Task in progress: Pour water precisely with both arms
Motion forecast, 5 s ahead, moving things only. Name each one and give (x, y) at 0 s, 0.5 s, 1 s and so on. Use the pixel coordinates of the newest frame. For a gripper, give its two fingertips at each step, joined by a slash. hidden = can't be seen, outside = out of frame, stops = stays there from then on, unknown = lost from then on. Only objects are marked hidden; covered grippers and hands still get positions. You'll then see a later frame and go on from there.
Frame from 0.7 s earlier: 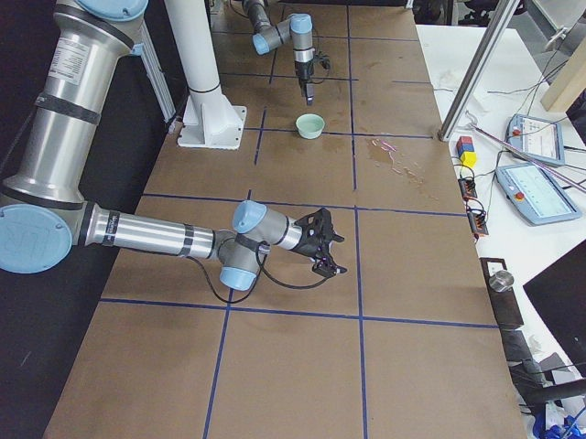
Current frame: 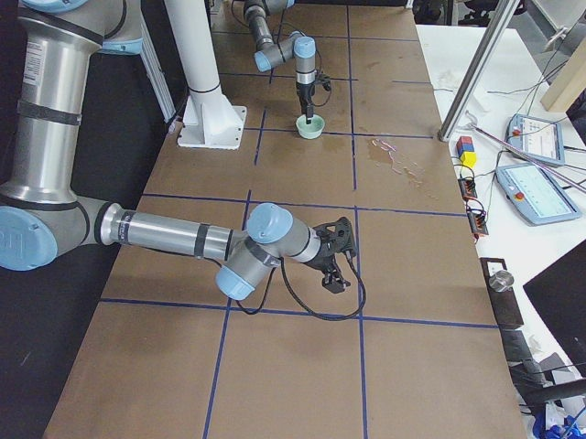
light green bowl: (310, 126) (310, 126) (310, 126) (312, 117) (314, 101) (318, 81) (320, 60) (319, 51) stops
robot's left gripper: (306, 114)/(310, 124) (307, 119)/(309, 125) (308, 122)/(309, 123) (312, 117)/(312, 118) (315, 98)/(315, 98) (320, 77)/(320, 78) (323, 57)/(323, 58) (323, 45)/(323, 46) stops
robot's right gripper: (344, 252)/(349, 284) (339, 254)/(348, 286) (332, 246)/(344, 278) (323, 243)/(336, 274) (314, 246)/(325, 277) (304, 254)/(314, 284) stops

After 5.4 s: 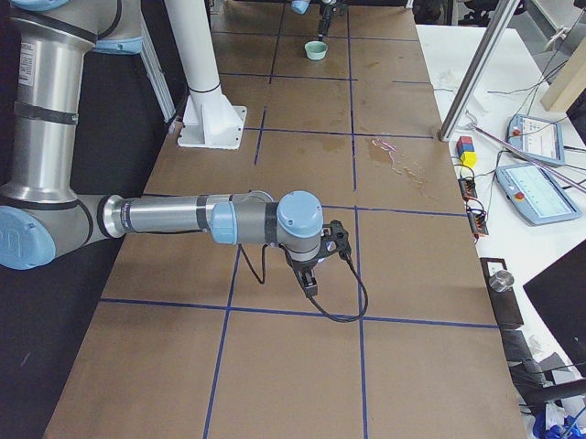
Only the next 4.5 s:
robot's left gripper: (326, 38)/(321, 42) (331, 13)/(329, 19) (330, 3)/(328, 9) outside outside stops
robot's right gripper: (299, 258)/(309, 289) (294, 263)/(303, 294) (291, 267)/(300, 299) (291, 268)/(299, 300) (292, 270)/(300, 301) (290, 275)/(297, 306) (294, 273)/(294, 305) (294, 277)/(294, 309) (294, 279)/(293, 312) (293, 282)/(292, 314)

